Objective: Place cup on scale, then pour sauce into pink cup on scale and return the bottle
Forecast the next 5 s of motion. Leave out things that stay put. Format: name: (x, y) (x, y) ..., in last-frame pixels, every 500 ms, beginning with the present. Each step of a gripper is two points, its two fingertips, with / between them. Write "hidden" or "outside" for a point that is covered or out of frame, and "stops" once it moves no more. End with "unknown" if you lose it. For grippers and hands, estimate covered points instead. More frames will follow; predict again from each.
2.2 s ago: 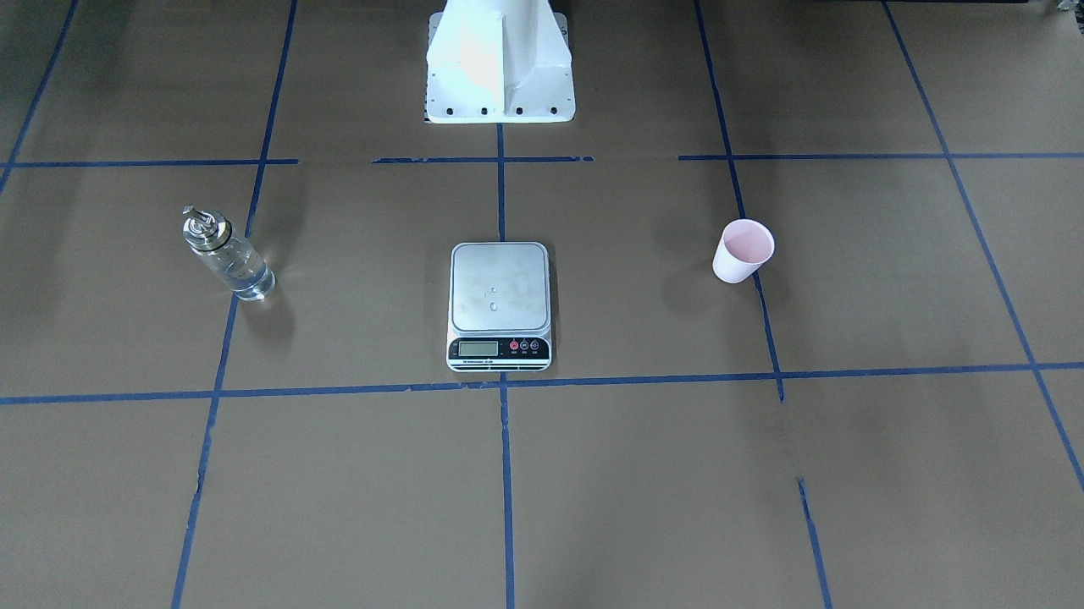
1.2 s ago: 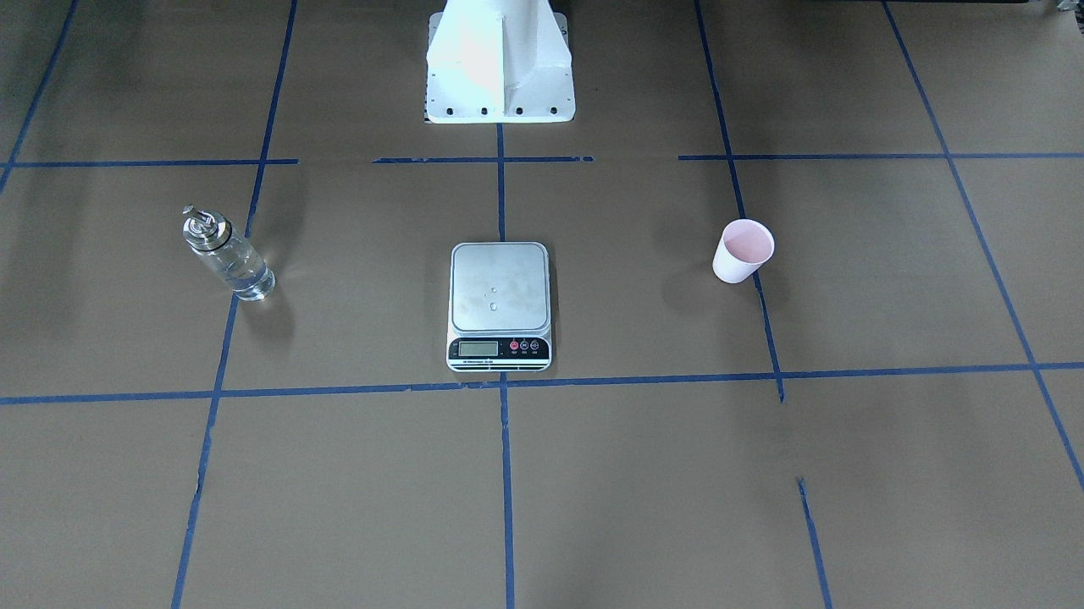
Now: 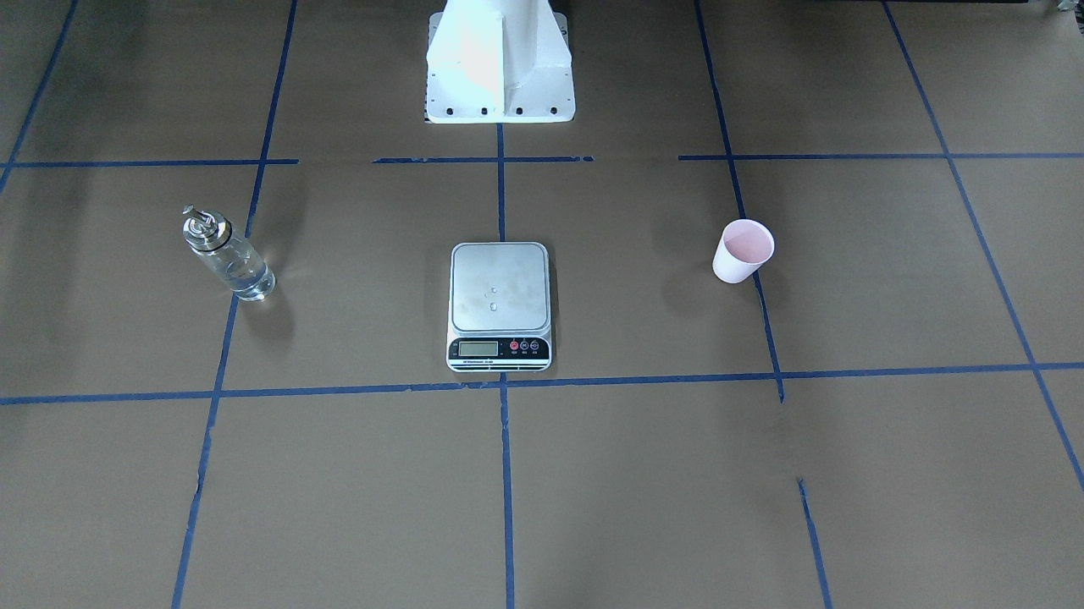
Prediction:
pink cup: (742, 250) (742, 250) (742, 250) (742, 250) (742, 250) (742, 250) (740, 249) (731, 245) (691, 245) (602, 253) (548, 261)
right gripper: outside outside outside (815, 233)/(858, 239) (764, 231)/(791, 233) (762, 239)/(782, 240) (758, 243)/(773, 245) (751, 239)/(762, 242) (712, 240)/(721, 243) (625, 249)/(635, 251) (571, 257)/(582, 259)

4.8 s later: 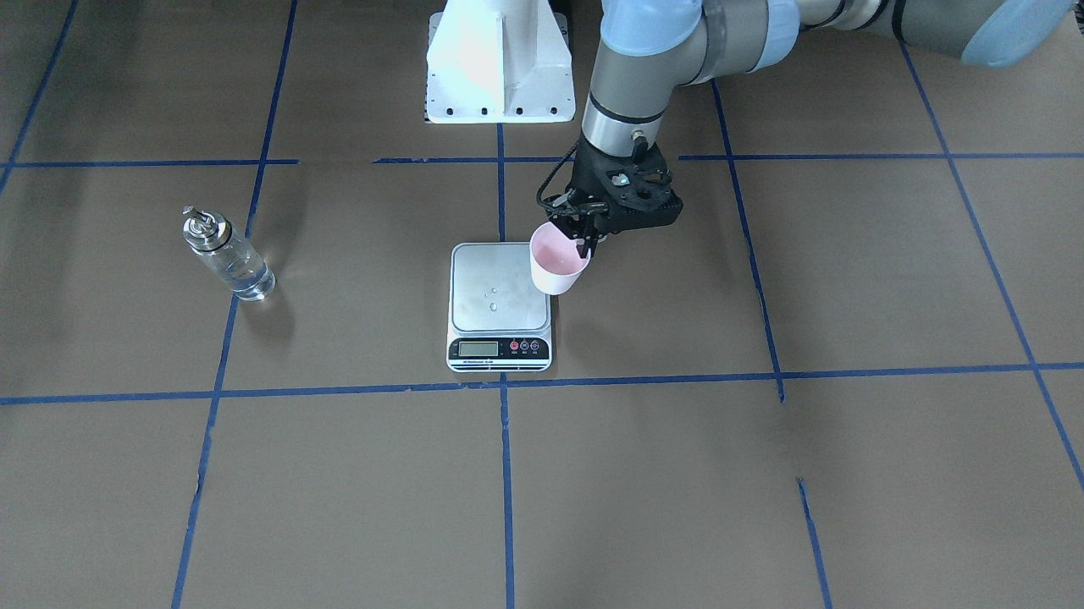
pink cup: (557, 257) (539, 265) (520, 272) (506, 277) (503, 273) stops
right gripper: (581, 254)/(591, 255) (562, 261)/(572, 262) (542, 267)/(552, 269) (525, 271)/(540, 273) (513, 266)/(545, 267) (502, 260)/(550, 259) (545, 210)/(619, 218) (728, 208)/(812, 228) outside outside outside

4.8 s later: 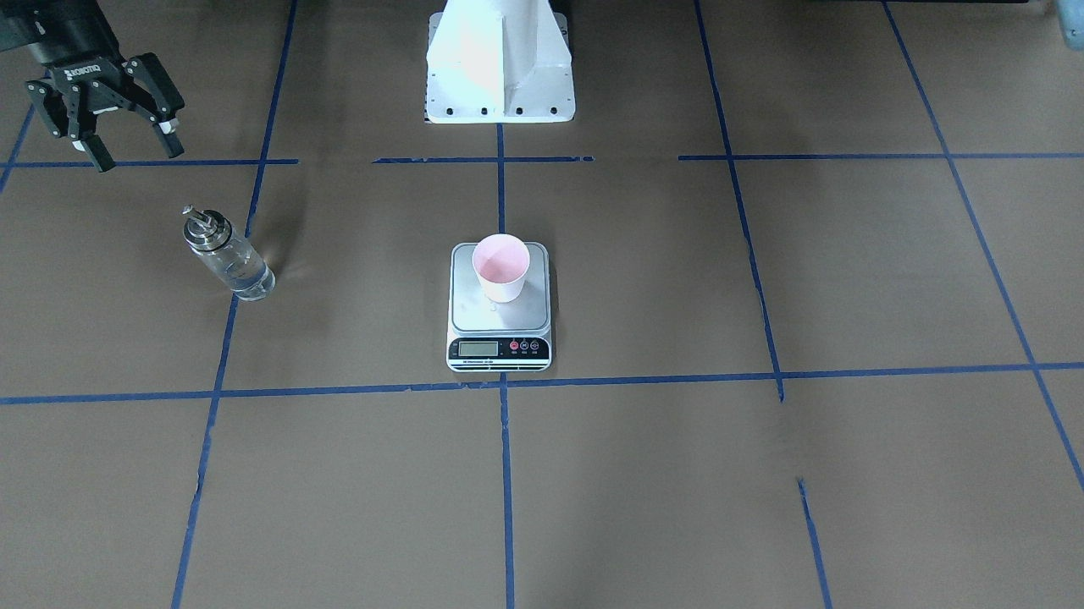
left gripper: (105, 169)/(176, 154) (144, 191)/(216, 182) (180, 213)/(253, 208) (188, 225)/(263, 221) (196, 236)/(273, 234) (203, 248)/(281, 247) (203, 261)/(277, 260) (205, 272)/(274, 272) (211, 279)/(273, 278) (217, 286)/(271, 284) (222, 279)/(274, 278)

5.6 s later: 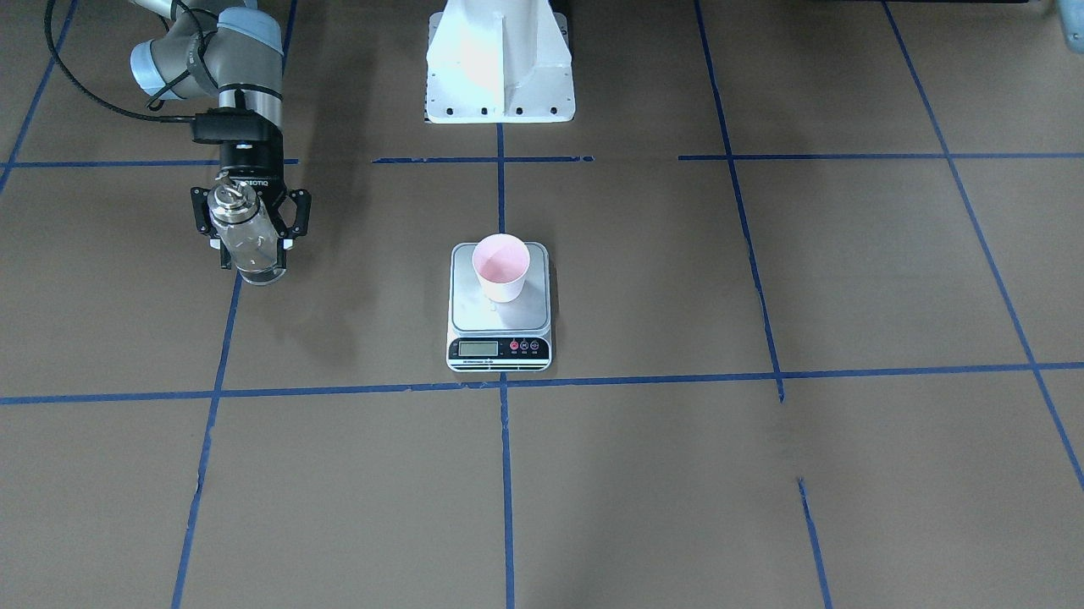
clear glass bottle with metal spout: (247, 232) (277, 224) (306, 217) (330, 215) (341, 227) (353, 238) (361, 245) (368, 248) (375, 251) stops
left gripper: (227, 267)/(279, 267) (252, 261)/(306, 262) (277, 255)/(333, 256) (297, 252)/(353, 255) (303, 256)/(355, 265) (309, 260)/(358, 275) (316, 263)/(361, 280) (322, 264)/(364, 282) (329, 265)/(366, 284) stops

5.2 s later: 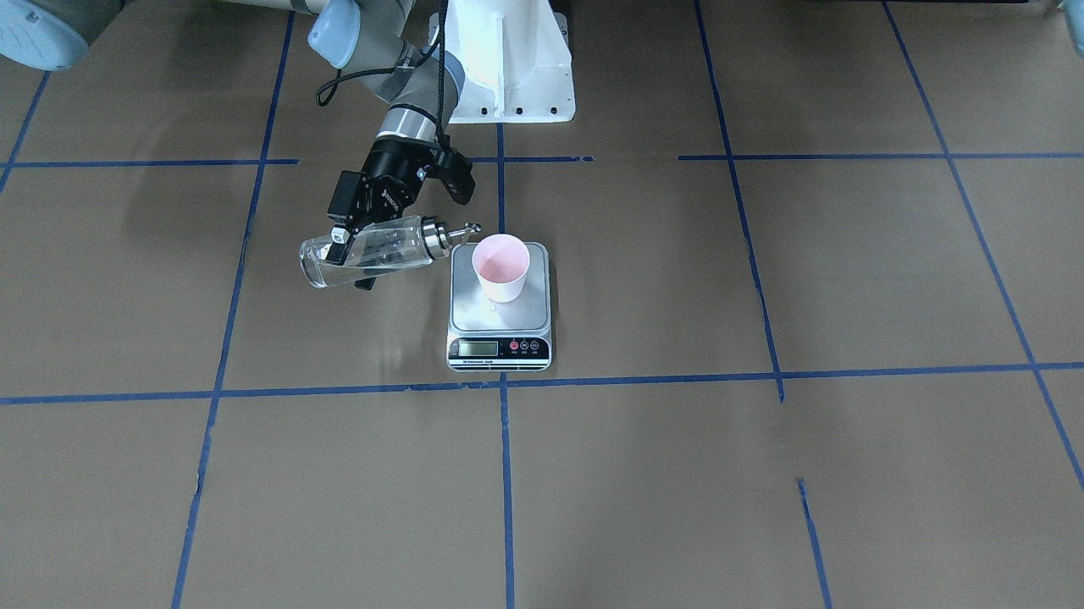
clear glass bottle with metal spout: (379, 250) (370, 256) stops
left gripper: (334, 262)/(364, 288) (324, 266)/(353, 294) (315, 270)/(342, 300) stops

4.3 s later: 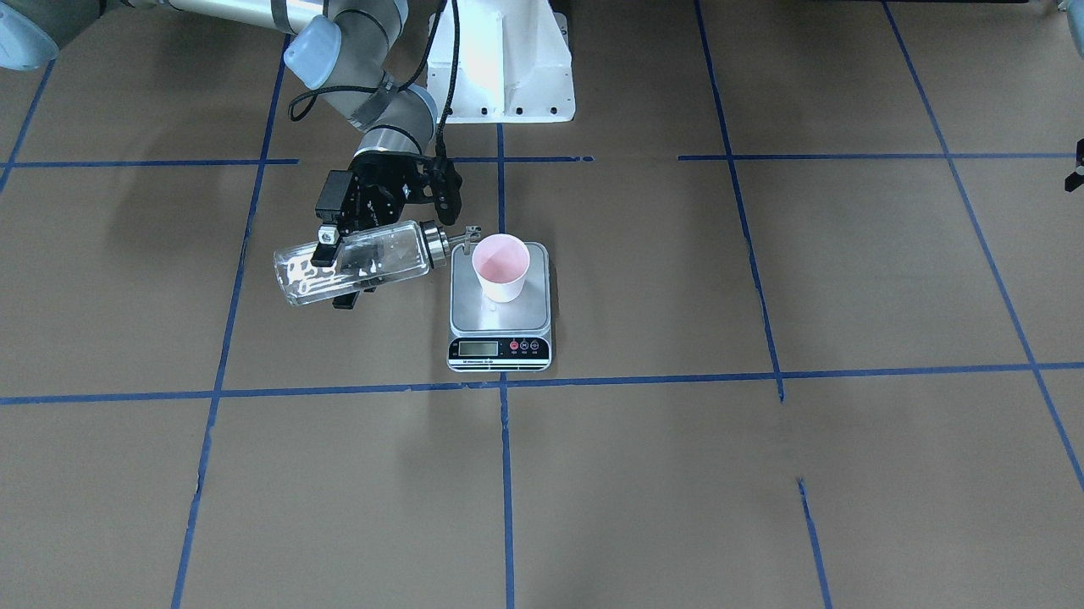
clear glass bottle with metal spout: (361, 262) (363, 261) (365, 259) (368, 258) (371, 255) (373, 254) (375, 253) (376, 252) (383, 230) (391, 207) (399, 184)
left gripper: (320, 266)/(344, 308) (321, 266)/(345, 305) (323, 266)/(345, 302) (326, 265)/(347, 300) (330, 263)/(350, 297) (333, 262)/(353, 296) (335, 260)/(355, 295) (337, 259)/(357, 294) (342, 242)/(371, 274) (347, 224)/(385, 252) (352, 206)/(399, 229)

